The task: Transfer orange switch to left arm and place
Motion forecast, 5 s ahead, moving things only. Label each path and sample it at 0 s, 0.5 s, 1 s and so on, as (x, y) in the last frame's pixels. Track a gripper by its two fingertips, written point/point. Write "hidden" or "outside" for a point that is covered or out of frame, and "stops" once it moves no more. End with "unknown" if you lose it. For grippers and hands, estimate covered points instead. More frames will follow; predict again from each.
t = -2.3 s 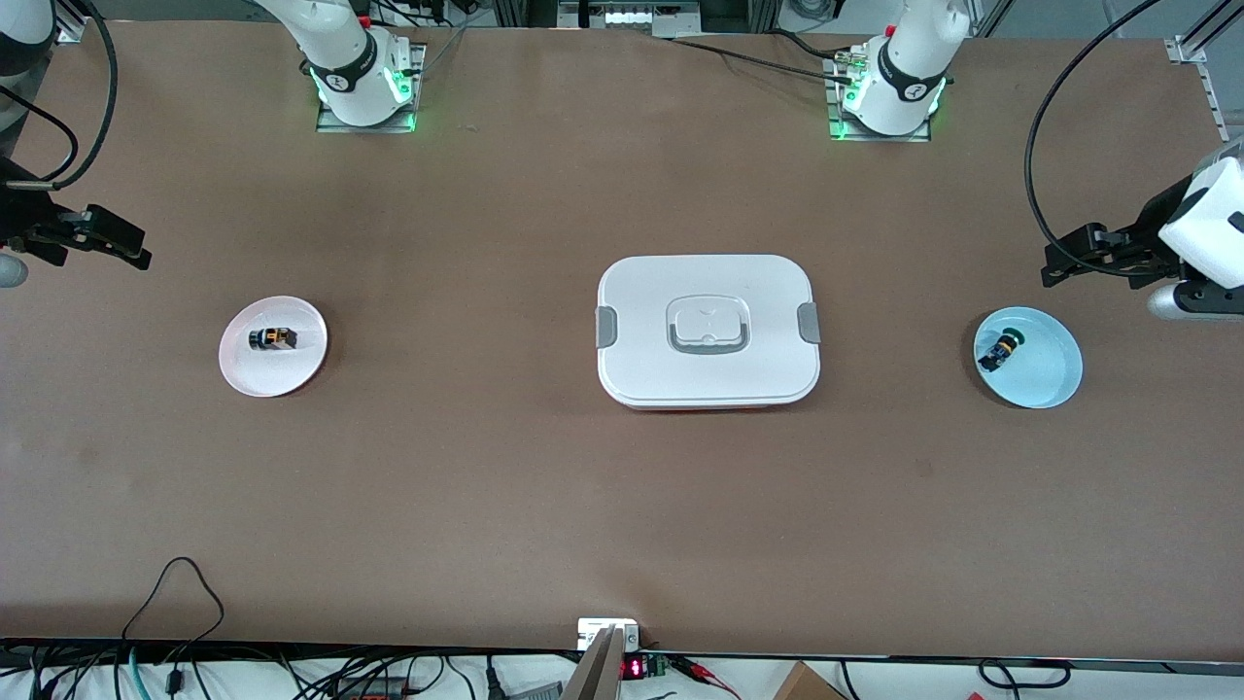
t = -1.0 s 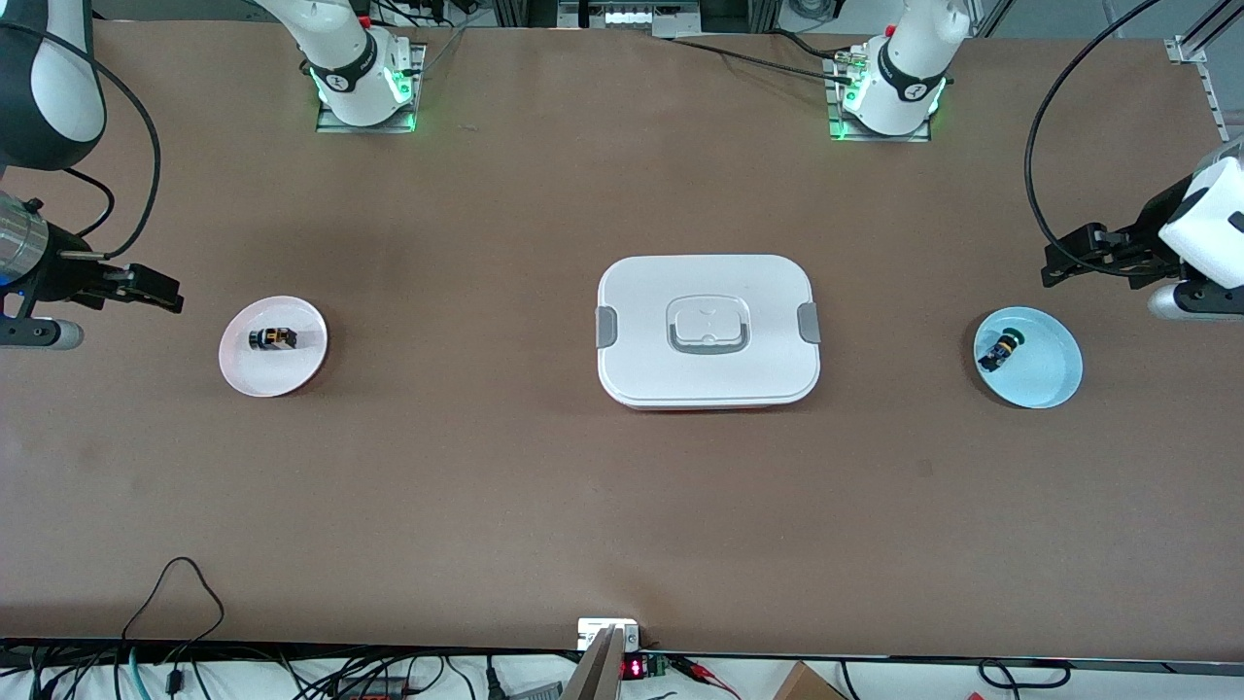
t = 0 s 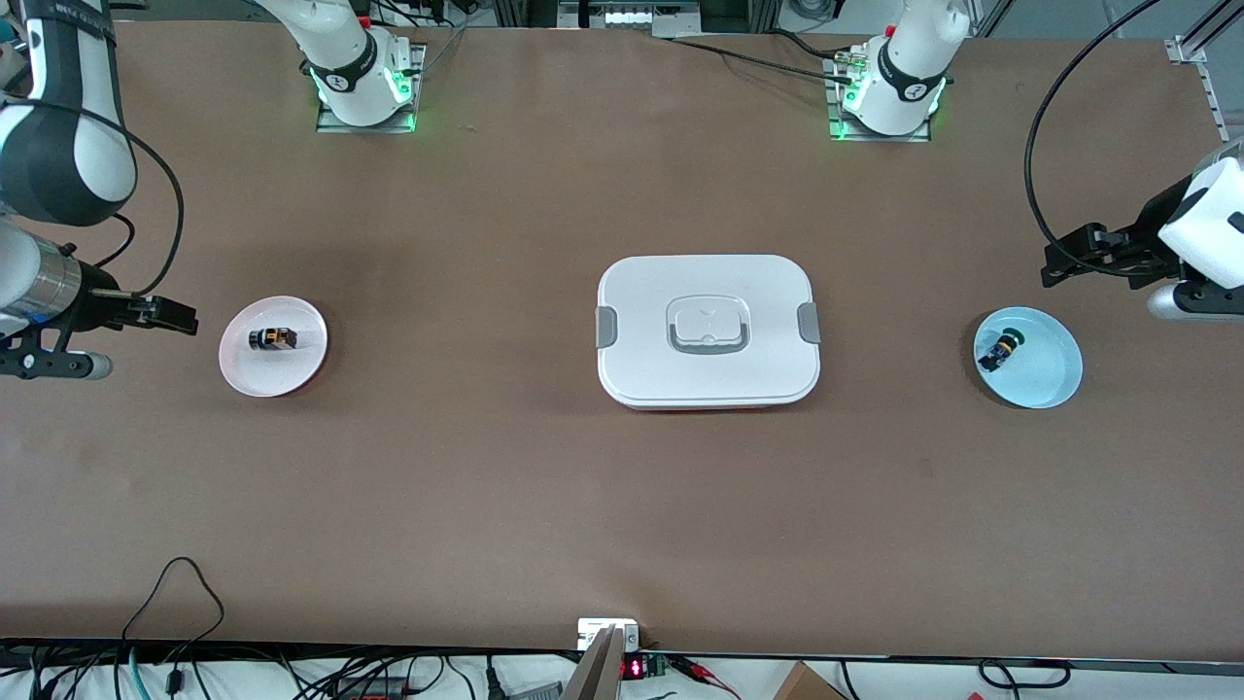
robot's right gripper: (125, 325)/(192, 330) (164, 335)/(224, 341) (203, 344)/(259, 345) (227, 345)/(280, 344) (243, 343)/(294, 340) (246, 342)/(296, 336) (245, 343)/(294, 337) (246, 343)/(296, 337) (252, 343)/(297, 337) (248, 354)/(286, 349) (217, 356)/(259, 345)

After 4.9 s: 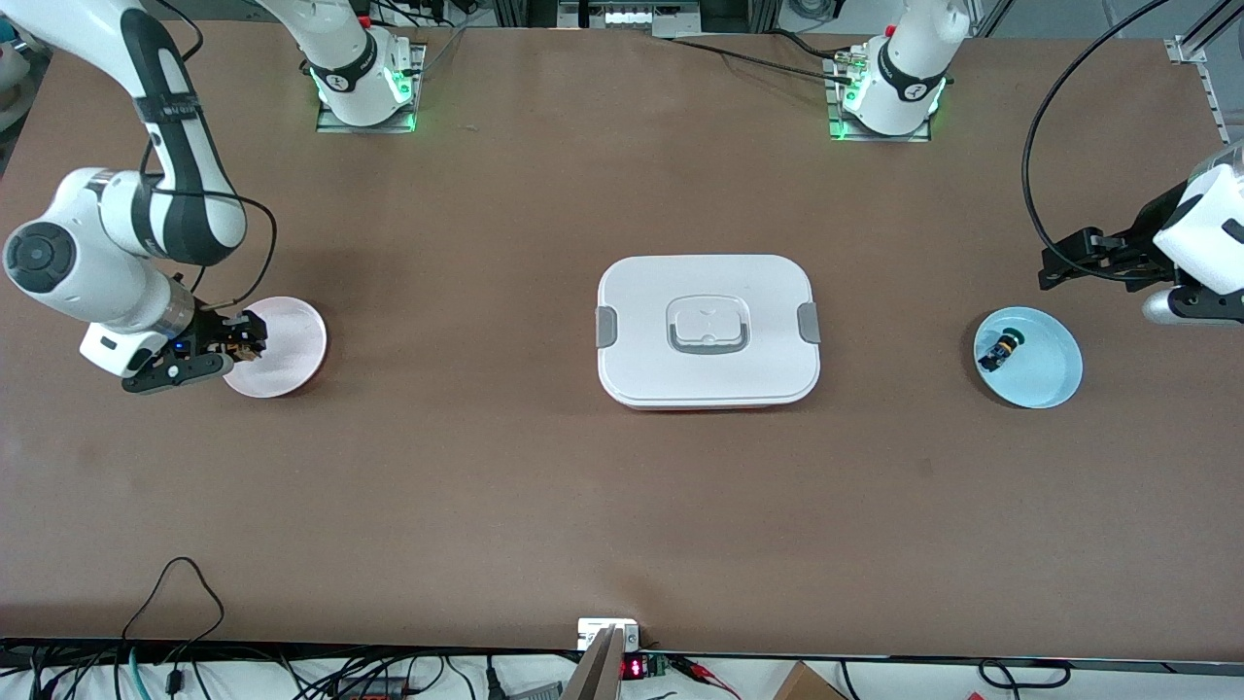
orange and black switch: (243, 340) (284, 331) (325, 321) (374, 310) (440, 292) (530, 279) (620, 270) (695, 253) (717, 251) stops
robot's left gripper: (1045, 282)/(1124, 284) (1044, 282)/(1124, 285) (1044, 282)/(1124, 285) (1049, 289)/(1134, 291) (1049, 288)/(1133, 296) (1055, 283)/(1134, 293) (987, 248)/(1043, 263) (897, 237)/(897, 258) (772, 243)/(780, 254) (741, 256)/(753, 261) (720, 251)/(736, 254)
robot's right gripper: (219, 358)/(261, 347) (234, 346)/(279, 326) (276, 353)/(320, 320) (366, 342)/(394, 292) (443, 331)/(458, 272) (539, 312)/(545, 249) (653, 311)/(658, 249) (718, 285)/(723, 220) (742, 282)/(747, 219) stops

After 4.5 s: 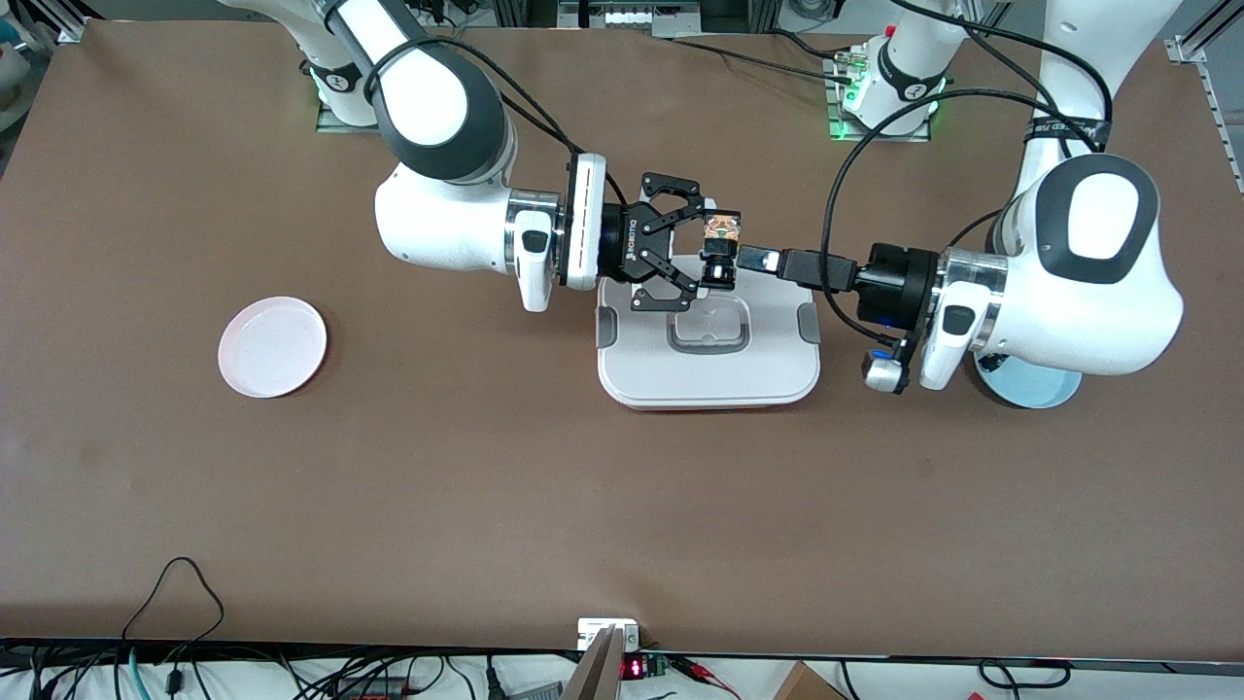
orange and black switch: (721, 251) (722, 249) (723, 247) (737, 250) (754, 254) (772, 258) (859, 279) (975, 300) (1065, 333) (1064, 350) (1057, 359)
robot's left gripper: (740, 256)/(753, 261) (720, 251)/(736, 254) (714, 249)/(723, 251) (715, 249)/(722, 251) (721, 250)/(727, 251) (749, 255)/(754, 256) (846, 283)/(854, 283) (978, 301)/(995, 302) (1060, 341)/(1081, 342) (1056, 362)/(1077, 364) (1047, 358)/(1067, 361)
robot's right gripper: (743, 282)/(748, 219) (744, 281)/(749, 218) (747, 279)/(751, 215) (747, 279)/(752, 215) (744, 283)/(750, 199) (744, 284)/(750, 200) (704, 308)/(715, 225) (592, 340)/(605, 262) (491, 354)/(499, 275) (402, 334)/(411, 259) (355, 320)/(382, 263)

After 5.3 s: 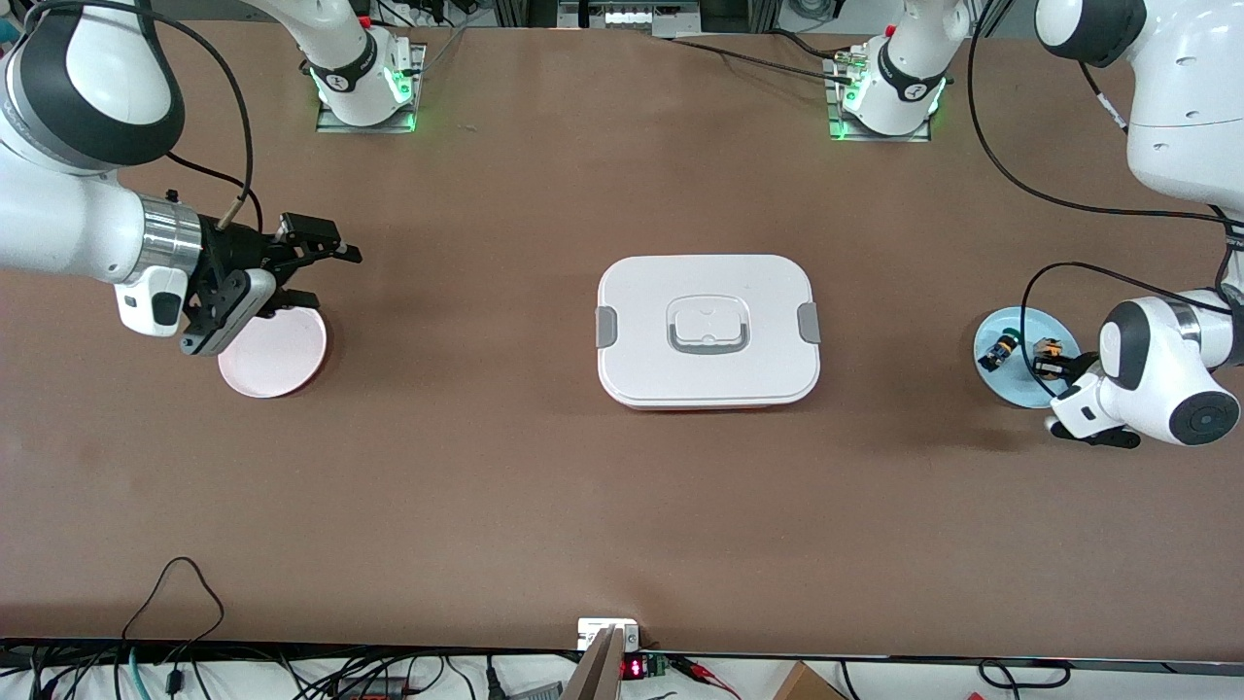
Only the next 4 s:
robot's left gripper: (1041, 358)/(1063, 360) (1040, 362)/(1069, 365) (1096, 377)/(1156, 392) (1147, 375)/(1224, 400) (1147, 332)/(1226, 359) (1101, 256)/(1181, 263) (1057, 236)/(1132, 235) (1079, 240)/(1158, 237) (1079, 251)/(1159, 246)
robot's right gripper: (320, 301)/(359, 258) (246, 274)/(306, 262) (92, 278)/(173, 278) (52, 272)/(131, 285) (48, 264)/(125, 277) (87, 275)/(158, 287) (64, 244)/(139, 249) stops

